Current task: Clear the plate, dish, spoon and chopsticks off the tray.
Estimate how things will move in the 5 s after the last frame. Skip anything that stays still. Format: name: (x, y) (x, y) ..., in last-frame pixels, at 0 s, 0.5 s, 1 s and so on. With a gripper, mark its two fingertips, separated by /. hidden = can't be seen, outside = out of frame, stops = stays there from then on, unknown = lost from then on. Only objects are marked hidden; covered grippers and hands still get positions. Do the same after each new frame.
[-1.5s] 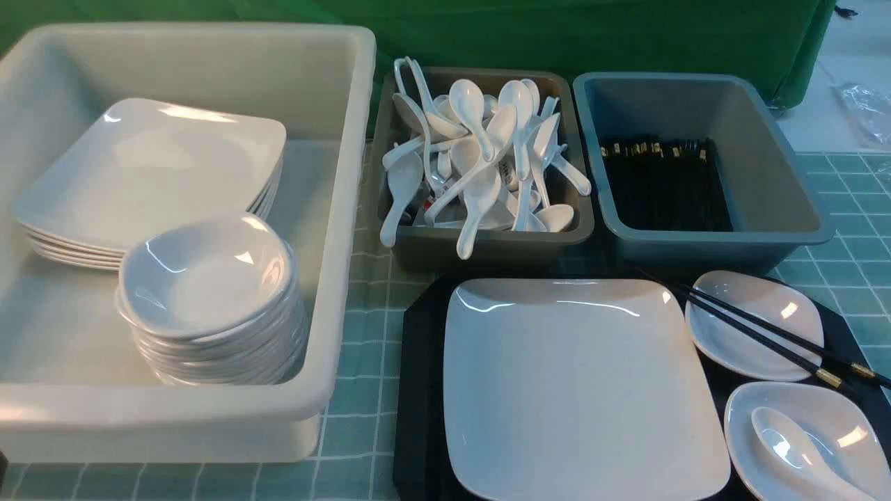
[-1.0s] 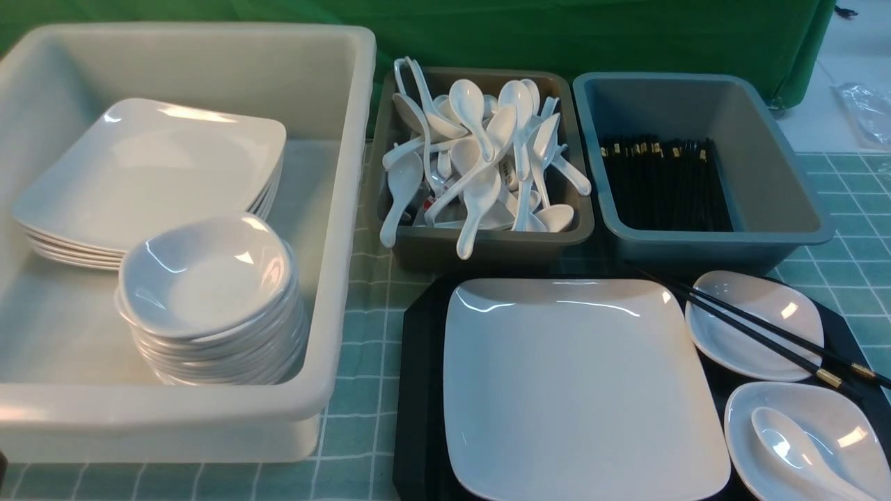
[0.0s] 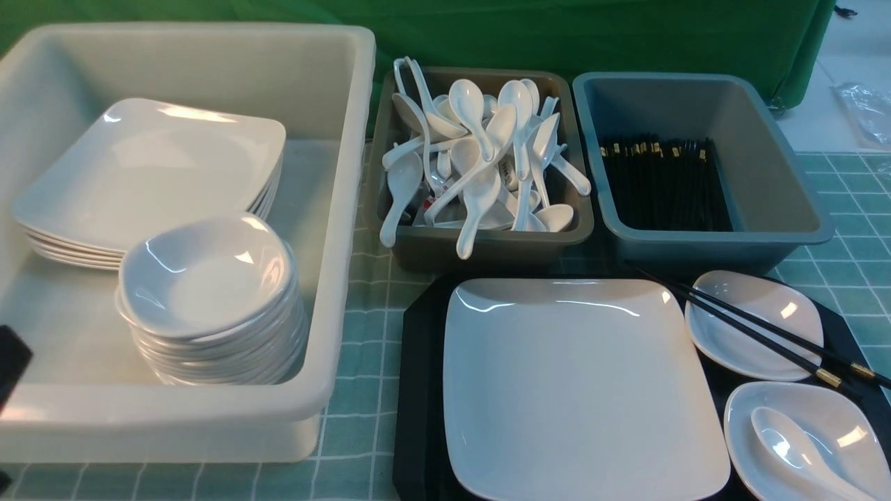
pair of black chopsticks: (764, 331) (764, 331) (764, 331) (764, 331) (764, 331) (764, 331) (765, 332) (759, 321) (714, 242) (678, 179) (679, 181)
robot's left gripper: outside (278, 334)/(280, 335) (301, 335)/(302, 336) (304, 350)/(306, 352) (207, 420)/(208, 423) (205, 418)/(207, 421) (205, 418)/(207, 421) (205, 418)/(207, 421) (182, 310)/(185, 312) (173, 285)/(175, 288) (175, 294)/(177, 297)
robot's right gripper: outside outside outside (801, 360)/(808, 356) (784, 338)/(813, 323) (739, 331)/(774, 309) (744, 342)/(761, 330) (747, 345)/(751, 335) (671, 90)/(684, 89) (662, 104)/(704, 107) (837, 293)/(862, 284)

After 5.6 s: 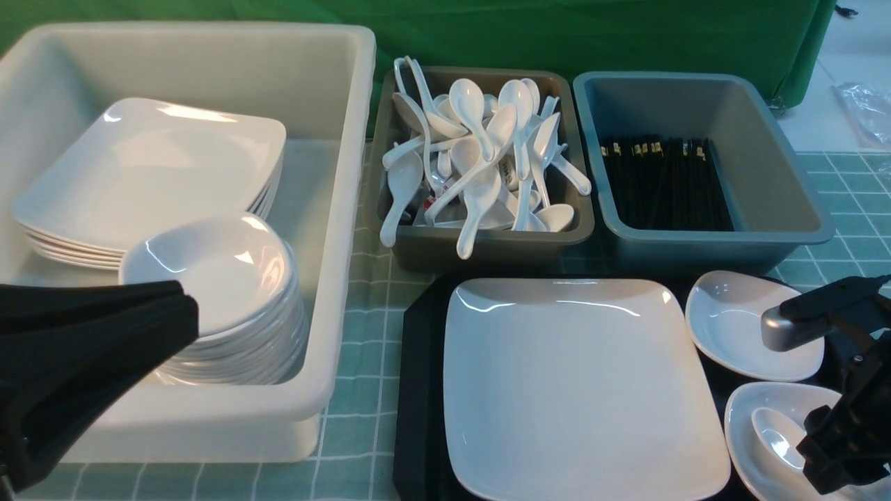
white soup spoon: (805, 455) (805, 453) (805, 451) (805, 449) (809, 390) (645, 169) (540, 77) (503, 99) (487, 110) stops
robot's left gripper: (180, 309)/(183, 311) (183, 314)/(185, 317) (182, 314)/(185, 317) (182, 314)/(184, 317) (182, 314)/(184, 316) (155, 254)/(158, 257) (150, 253)/(152, 256) (149, 252)/(151, 255) (150, 254)/(152, 257) (185, 326)/(187, 329) (198, 344)/(199, 347)
robot's right gripper: (819, 475)/(863, 451) (810, 495)/(852, 471) (811, 482)/(836, 466) (797, 487)/(838, 463) (809, 457)/(835, 443) (591, 97)/(619, 91) (498, 32)/(523, 32) (484, 38)/(528, 33) (537, 36)/(572, 27) (735, 124)/(743, 120) outside/(830, 497)

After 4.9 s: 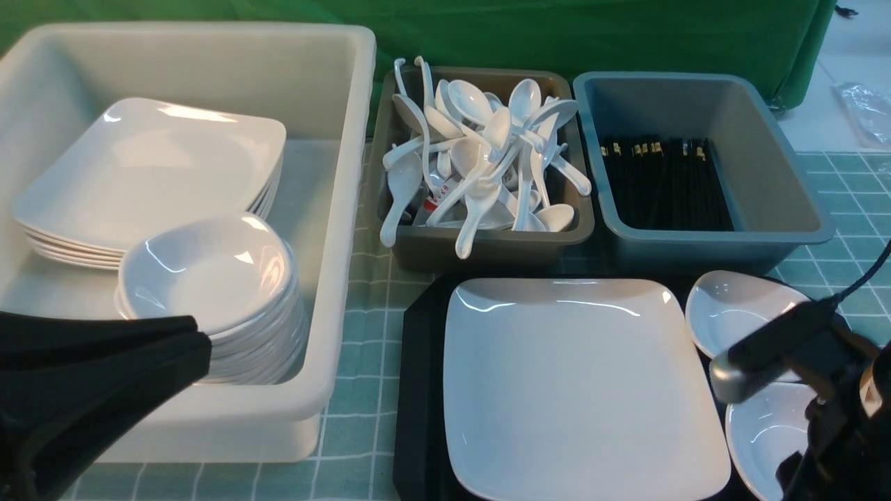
small white dish: (809, 447) (809, 447) (809, 447) (776, 386) (484, 172) (215, 223) (202, 267) stops
robot's left gripper: (193, 344)/(195, 347) (210, 362)/(212, 365) (217, 387)/(219, 390) (218, 392)/(219, 395) outside outside outside outside (115, 369)/(117, 373) (114, 364)/(116, 368) (121, 399)/(123, 403)
robot's right gripper: outside/(835, 481) (754, 492)/(792, 445) outside/(777, 477) (813, 444)/(819, 438) (409, 173)/(413, 163) (214, 288)/(215, 279) (229, 338)/(232, 273) (473, 197)/(485, 164) (758, 373)/(779, 332) (720, 382)/(741, 342) (720, 371)/(728, 354)

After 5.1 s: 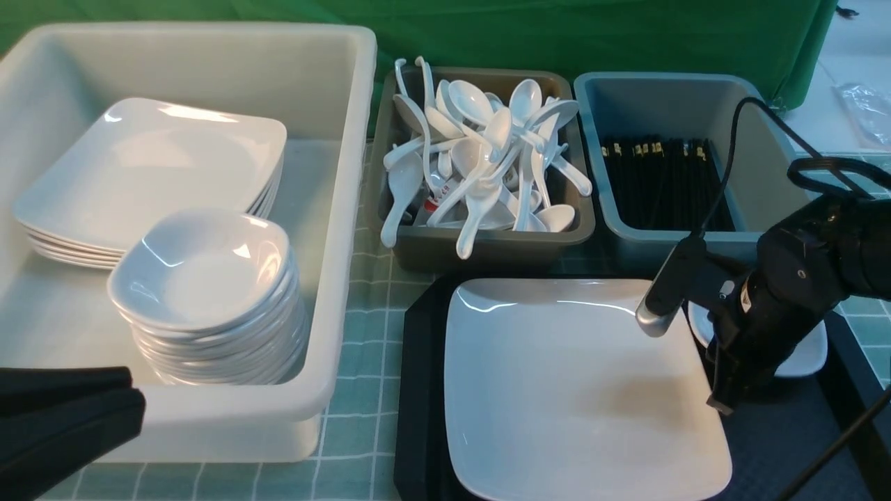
small white dish: (757, 321) (643, 225) hidden (201, 261) stops
white square plate: (581, 391) (576, 391) (576, 391) (576, 391) (576, 391) (576, 391) (576, 391) (576, 391) (577, 391) (576, 383) (577, 409)
robot's left gripper: (121, 399)/(122, 403) (104, 383)/(106, 386) outside outside outside (357, 483)/(357, 486) (444, 489)/outside (480, 453)/outside (494, 452)/(474, 495) (489, 467)/(482, 486) (511, 479)/(510, 484)
robot's right gripper: (721, 374)/(729, 357) (615, 261)/(620, 254) (211, 261)/(212, 251) (200, 317)/(201, 271) (349, 268)/(363, 215) (738, 353)/(741, 350) outside outside outside stops

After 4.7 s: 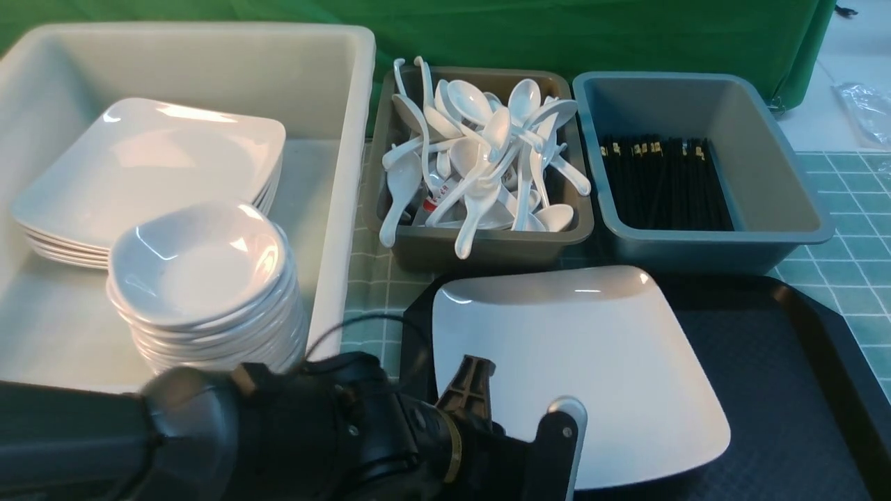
white square plate: (575, 379) (579, 430) (624, 384) (578, 188) (297, 136) (138, 129) (155, 154) (164, 164) (160, 173) (150, 170) (148, 168)
robot's left gripper: (492, 464)/(487, 484) outside (523, 468)/(522, 473) (457, 258)/(458, 265) (175, 90)/(177, 95) (120, 153)/(122, 157) (161, 182)/(163, 185) (170, 166)/(177, 185) (162, 152)/(184, 193) (143, 109)/(178, 149) (42, 164)/(44, 165)
robot's right gripper: outside outside outside outside (854, 143)/(856, 141) (763, 172)/(766, 169) (755, 207)/(758, 203) (756, 242)/(760, 239) (739, 279)/(743, 275) (732, 296)/(736, 291) (735, 306)/(741, 298)

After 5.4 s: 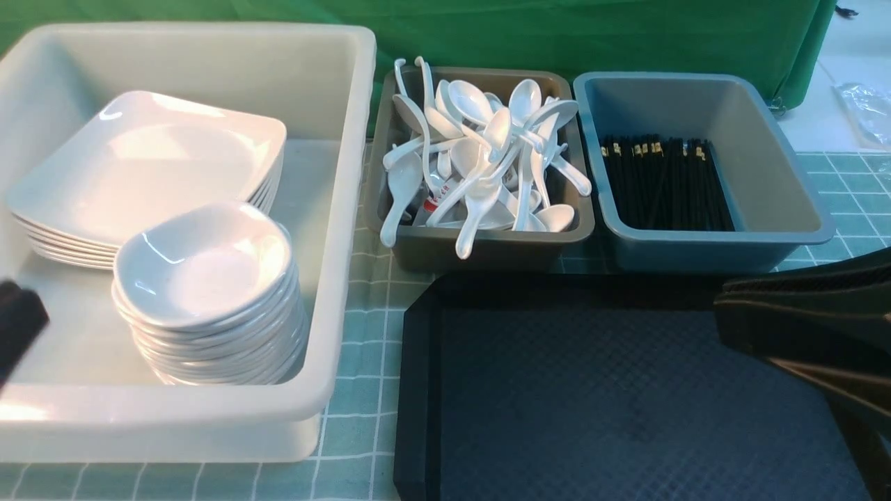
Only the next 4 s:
robot's left gripper: (40, 330)/(42, 331) (107, 418)/(108, 419) (106, 419)/(107, 420) (104, 419)/(106, 420) (104, 419)/(106, 420) (103, 418)/(105, 419) (11, 448)/(13, 448) (11, 459)/(14, 459) (10, 458)/(12, 458)
robot's right gripper: (734, 309)/(743, 297) (776, 299)/(782, 293) outside outside outside outside outside stops

